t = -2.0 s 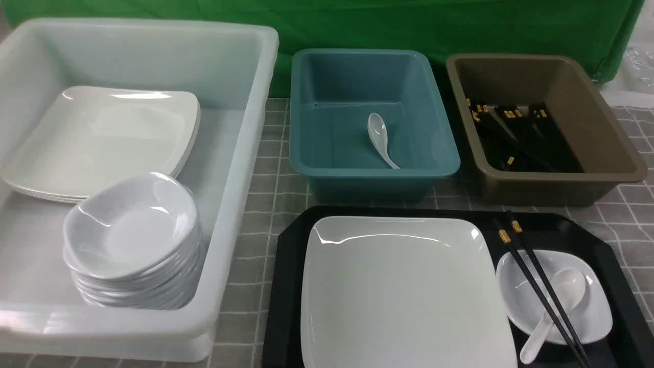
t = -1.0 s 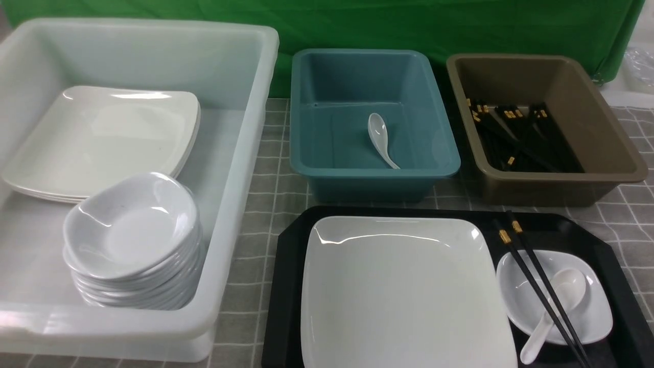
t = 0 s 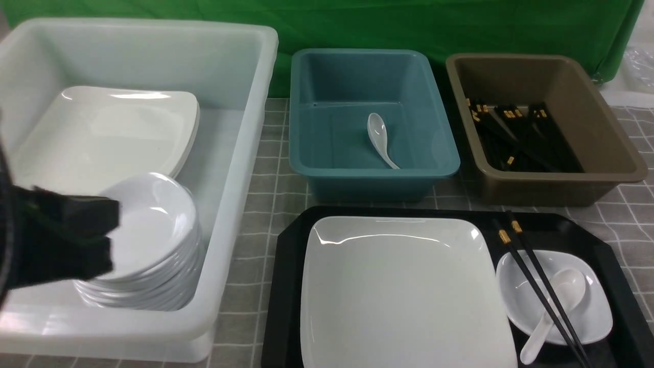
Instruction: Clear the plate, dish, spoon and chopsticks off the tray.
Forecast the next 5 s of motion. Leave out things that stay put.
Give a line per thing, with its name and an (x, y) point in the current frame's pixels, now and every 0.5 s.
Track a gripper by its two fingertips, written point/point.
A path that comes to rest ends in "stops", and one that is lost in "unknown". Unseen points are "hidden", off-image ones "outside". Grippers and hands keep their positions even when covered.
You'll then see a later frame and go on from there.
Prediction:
black chopsticks: (546, 293) (546, 293) (546, 293) (546, 293) (546, 293) (551, 297) (562, 291) (539, 122) (520, 127) (517, 138) (517, 138)
robot's left gripper: (112, 213)/(113, 213) (246, 222)/(247, 223) (244, 208)/(245, 208) (179, 170)/(180, 171) (141, 192)/(142, 193) (140, 192)/(141, 193) (137, 181)/(138, 182) (116, 125)/(117, 126) (128, 156)/(129, 157) (137, 185)/(138, 186) (161, 228)/(162, 230)
robot's right gripper: outside outside outside (543, 262)/(569, 256) (522, 281)/(557, 274) (524, 288)/(546, 283) (540, 287)/(549, 283) (520, 65)/(529, 66) (521, 76)/(553, 80) (570, 150)/(595, 151) (527, 291)/(575, 306)

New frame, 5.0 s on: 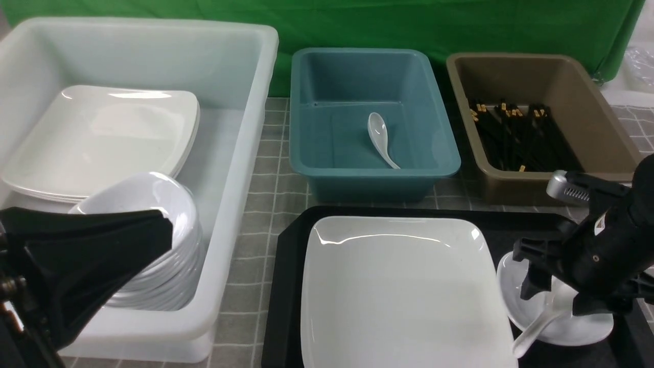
white soup spoon: (550, 312) (553, 323) (512, 231) (472, 138) (441, 111) (417, 128) (398, 142) (398, 142) (398, 142) (398, 142) hidden
small white dish: (555, 297) (555, 297) (555, 297) (555, 297) (555, 297) (555, 297) (555, 297) (555, 297) (567, 292) (525, 243) (289, 137)
robot's left gripper: (161, 228)/(162, 230) (161, 224)/(162, 225) (160, 220)/(161, 221) (153, 192)/(154, 193) (141, 156)/(142, 157) (142, 159)/(143, 160) (149, 178)/(150, 179) (149, 178)/(150, 179) (149, 179)/(150, 180) (153, 197)/(154, 198) outside
robot's right gripper: (527, 291)/(575, 306) (529, 299)/(561, 307) (539, 275)/(571, 276) (486, 173)/(515, 175) (393, 67)/(419, 69) (479, 107)/(496, 101) (552, 329)/(581, 297) (532, 348)/(551, 313) (532, 328)/(540, 312) (537, 253)/(541, 249) (240, 156)/(244, 149)

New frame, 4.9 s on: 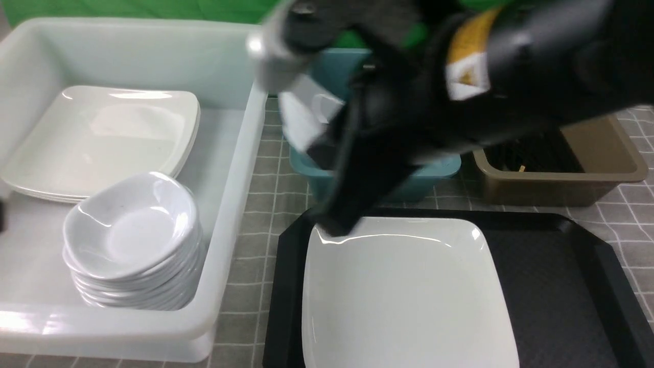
small white dish: (329, 119) (131, 211) (123, 227) stops
white square plate: (406, 300) (406, 300) (406, 300) (406, 300) (406, 300) (406, 300) (406, 299) (410, 299) (413, 321) (379, 276) (235, 198)
robot's left gripper: outside outside outside (89, 264)/(89, 265) (296, 357)/(296, 358) (334, 357)/outside (339, 352)/outside (346, 363)/outside outside (368, 273)/(368, 279) (148, 66)/(150, 69)
robot's right gripper: (311, 155)/(315, 148) (91, 209)/(93, 202) (138, 276)/(156, 212) (367, 170)/(373, 161) (636, 315)/(644, 306) outside outside outside outside outside outside

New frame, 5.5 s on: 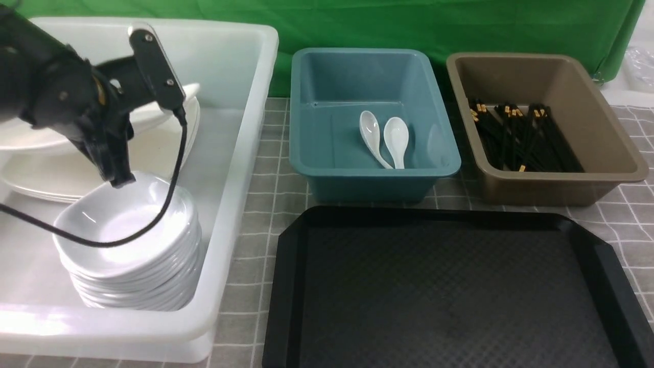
white square plate: (90, 121) (95, 132) (99, 144) (103, 139) stops
robot's left gripper: (116, 131)/(117, 133) (129, 135)/(133, 143) (99, 82)/(133, 127) outside outside (70, 238)/(71, 239) (93, 289)/(94, 290) (93, 290)/(94, 291) (93, 290)/(94, 291) (75, 266)/(76, 267) outside

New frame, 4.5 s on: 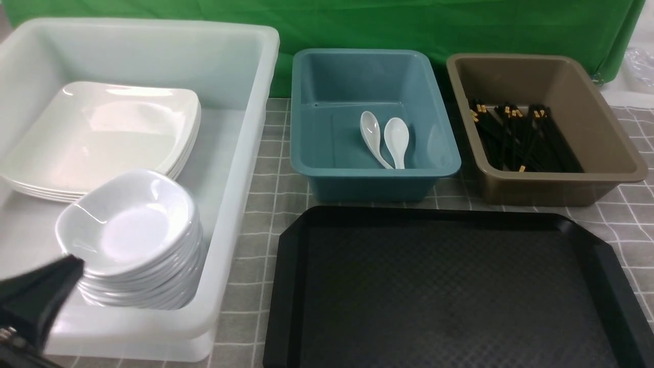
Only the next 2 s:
robot's left gripper: (75, 266)/(76, 267) outside stops

